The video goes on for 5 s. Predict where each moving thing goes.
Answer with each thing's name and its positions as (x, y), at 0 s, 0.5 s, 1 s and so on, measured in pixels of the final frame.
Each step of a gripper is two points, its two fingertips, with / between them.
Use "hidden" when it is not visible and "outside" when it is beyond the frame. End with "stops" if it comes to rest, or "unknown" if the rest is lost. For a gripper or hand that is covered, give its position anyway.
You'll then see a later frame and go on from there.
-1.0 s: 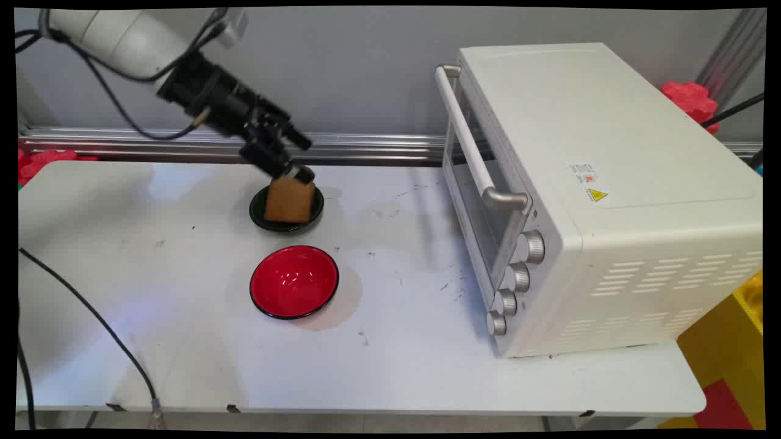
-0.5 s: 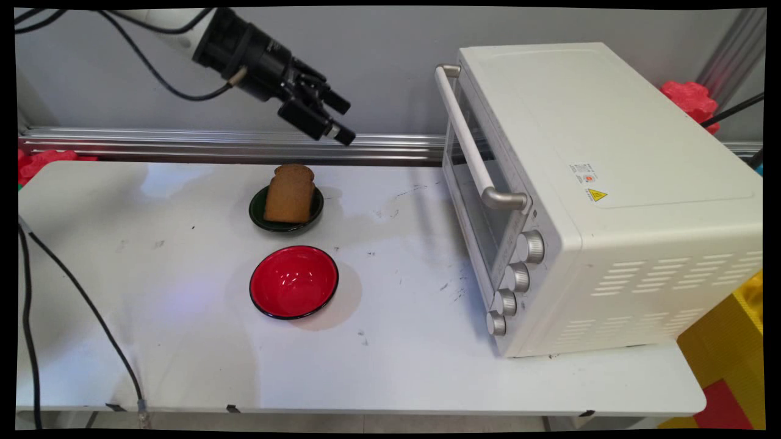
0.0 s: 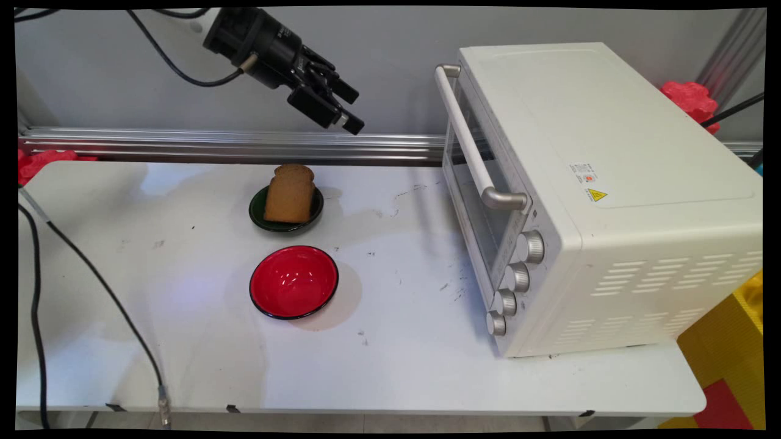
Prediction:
black robot gripper: (359, 128)/(355, 98) (363, 125)/(362, 109) (360, 129)/(359, 123) (375, 132)/(369, 128) (403, 126)/(390, 119) (437, 107)/(420, 101) (459, 102)/(439, 96) (468, 109)/(448, 103) (475, 115)/(455, 109) (479, 119)/(459, 114) (473, 126)/(454, 121)

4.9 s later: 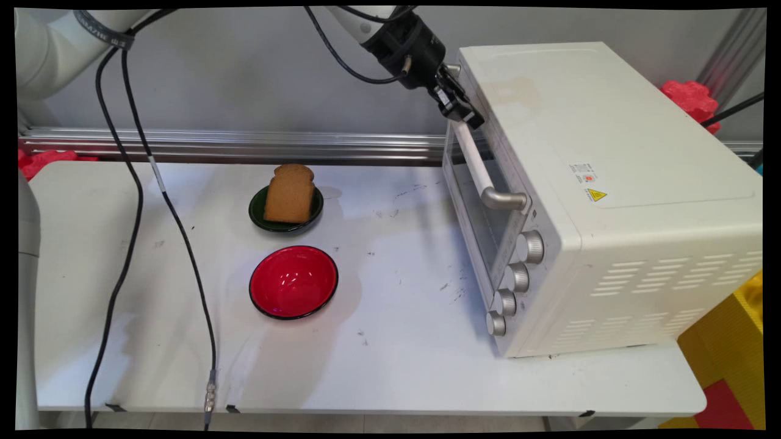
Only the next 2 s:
toaster oven glass door with handle: (480, 183) (468, 184) (447, 189) (425, 198) (411, 207)
black robot gripper: (478, 123)/(459, 118) (459, 133)/(439, 127) (421, 153)/(401, 147) (385, 175)/(367, 169) (365, 195)/(347, 190)

